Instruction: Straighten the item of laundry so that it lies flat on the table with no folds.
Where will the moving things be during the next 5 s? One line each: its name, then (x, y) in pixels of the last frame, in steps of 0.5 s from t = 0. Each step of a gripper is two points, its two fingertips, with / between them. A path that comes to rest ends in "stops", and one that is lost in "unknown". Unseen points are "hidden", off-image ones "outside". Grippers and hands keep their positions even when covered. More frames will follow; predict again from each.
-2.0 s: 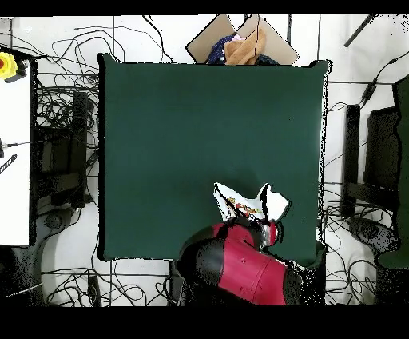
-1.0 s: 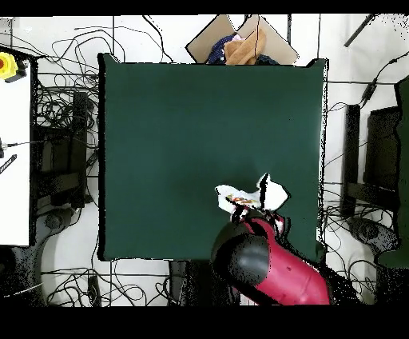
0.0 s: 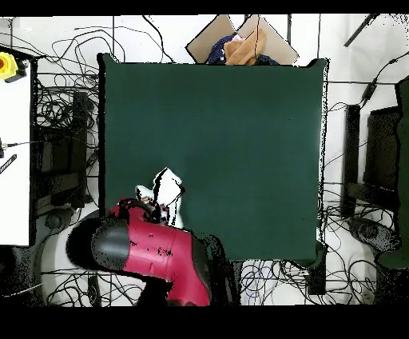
white shirt with burger print: (162, 198) (179, 191) (282, 164) (288, 177) (246, 191) (194, 185) (154, 194) (131, 199) (142, 186) (164, 162) (166, 167)
gripper: (159, 203)/(159, 203) (165, 211)/(165, 211) (297, 183)/(298, 183) (292, 198)/(292, 198) (245, 213)/(245, 213) (192, 204)/(192, 204) (140, 213)/(140, 213) (121, 217)/(121, 217) (140, 201)/(140, 201) (169, 173)/(169, 173) (162, 180)/(162, 180)

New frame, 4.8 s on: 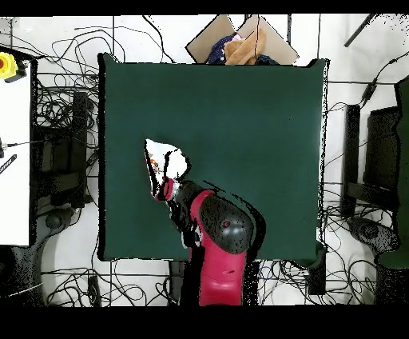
white shirt with burger print: (164, 165) (170, 171) (179, 178) (207, 187) (232, 197) (246, 204) stops
gripper: (166, 176)/(167, 176) (164, 185)/(164, 185) (201, 191)/(201, 191) (246, 203)/(247, 203) (277, 214)/(277, 214) (288, 224)/(288, 224) (283, 223)/(293, 225) (281, 207)/(293, 209) (285, 189)/(297, 193) (279, 191)/(290, 195) (271, 195)/(282, 198)

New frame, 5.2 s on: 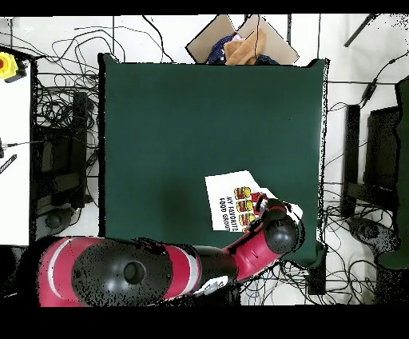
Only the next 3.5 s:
white shirt with burger print: (249, 205) (249, 206) (250, 207) (252, 208) (249, 205) (240, 200) (229, 189) (226, 181)
gripper: (266, 195)/(278, 198) (255, 196)/(266, 198) (253, 200)/(264, 202) (255, 200)/(258, 201) (256, 199)/(256, 199) (242, 190)/(242, 190) (230, 178)/(230, 178) (227, 169)/(227, 169)

